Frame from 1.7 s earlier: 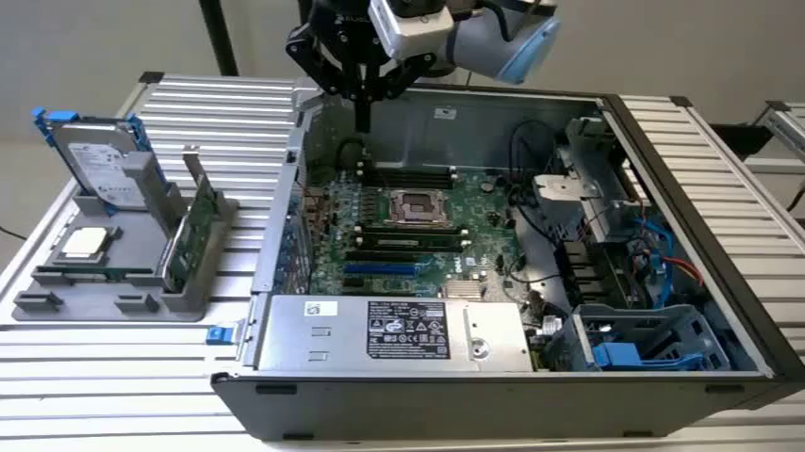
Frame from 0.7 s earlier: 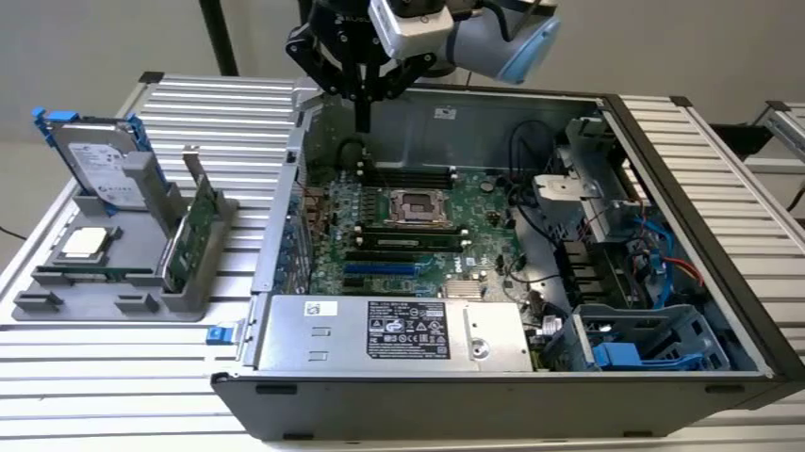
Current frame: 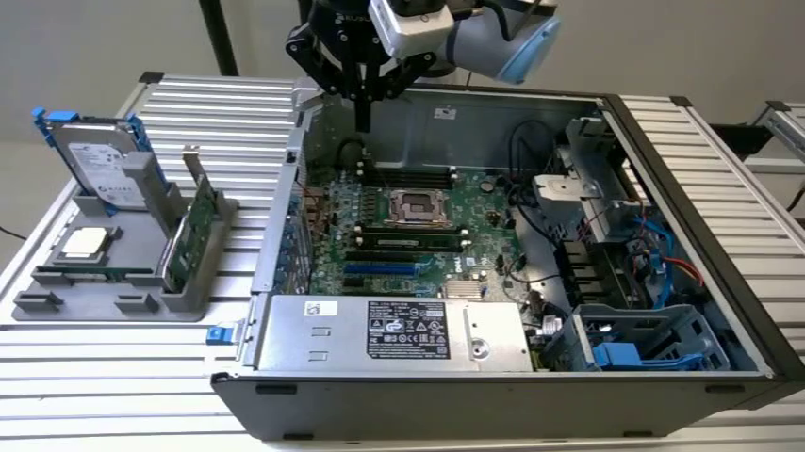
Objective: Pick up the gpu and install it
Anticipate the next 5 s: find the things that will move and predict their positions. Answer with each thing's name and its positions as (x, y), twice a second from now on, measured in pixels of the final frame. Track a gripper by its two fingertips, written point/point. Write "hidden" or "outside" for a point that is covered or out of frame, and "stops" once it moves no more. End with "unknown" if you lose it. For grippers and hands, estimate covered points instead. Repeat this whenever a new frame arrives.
gripper: (363, 128)/(363, 128) (363, 128)/(363, 128) (359, 128)/(359, 128) (353, 127)/(353, 127) (348, 127)/(348, 127) (342, 127)/(342, 127) (333, 127)/(333, 127) (324, 127)/(324, 127) (314, 126)/(314, 126) (303, 126)/(303, 126) (294, 126)/(294, 126)

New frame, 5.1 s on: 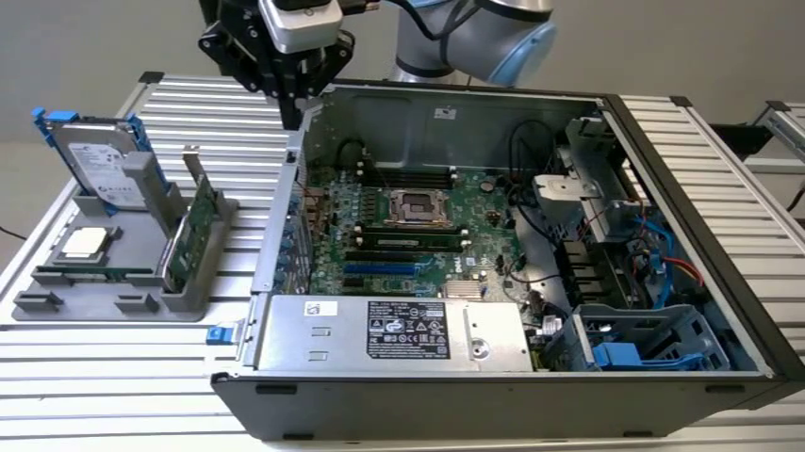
gripper: (292, 126)/(292, 126) (283, 126)/(283, 126) (274, 125)/(274, 125) (266, 125)/(266, 125) (258, 125)/(258, 125) (249, 125)/(249, 125) (241, 125)/(241, 125) (232, 124)/(232, 124) (224, 124)/(224, 124) (216, 124)/(216, 124) (207, 124)/(207, 124)

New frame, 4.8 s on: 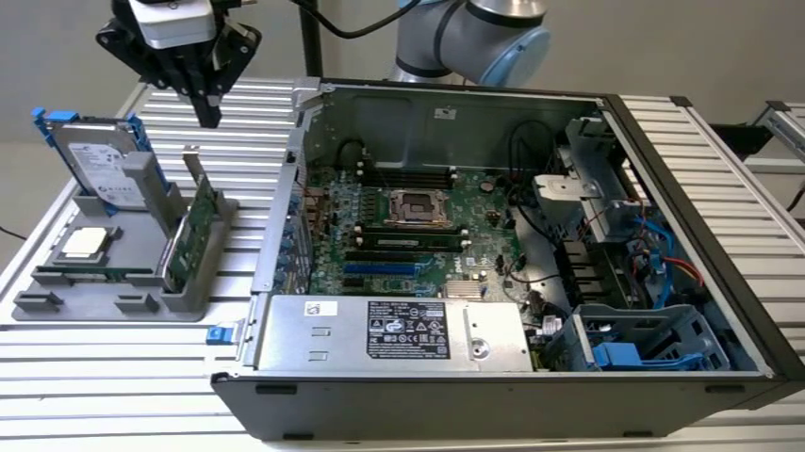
gripper: (211, 124)/(211, 124) (202, 124)/(202, 124) (194, 123)/(194, 123) (185, 123)/(185, 123) (176, 123)/(176, 123) (168, 123)/(168, 123) (159, 122)/(159, 122) (151, 122)/(151, 122) (144, 122)/(144, 122) (138, 122)/(138, 122) (133, 122)/(133, 122)

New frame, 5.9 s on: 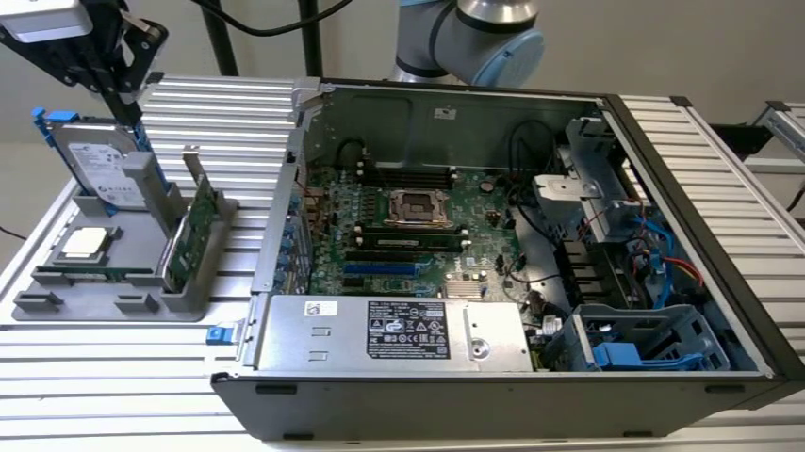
gripper: (129, 122)/(129, 122) (129, 122)/(129, 122) (169, 113)/(76, 108) (169, 113)/(76, 108) (169, 113)/(75, 108) (169, 114)/(76, 109) (169, 116)/(76, 110) stops

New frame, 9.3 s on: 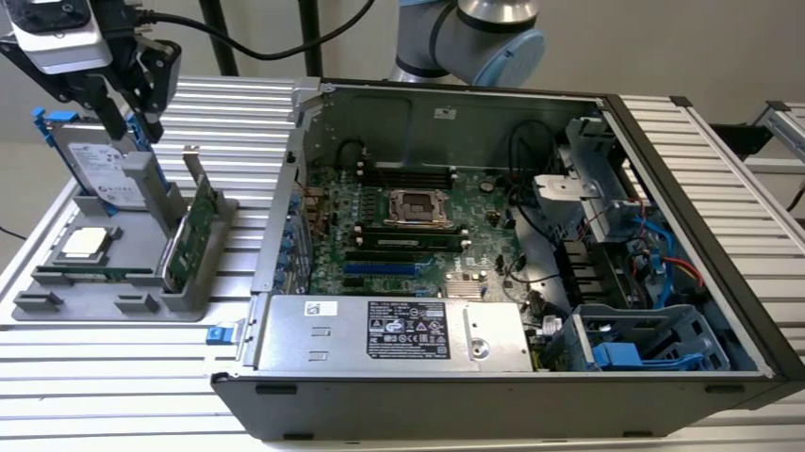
gripper: (176, 131)/(85, 124) (176, 133)/(85, 126) (176, 135)/(86, 127) (177, 137)/(87, 129) (177, 140)/(87, 132) (177, 143)/(87, 135) (178, 146)/(88, 138) (179, 148)/(89, 140) (179, 150)/(90, 142) stops

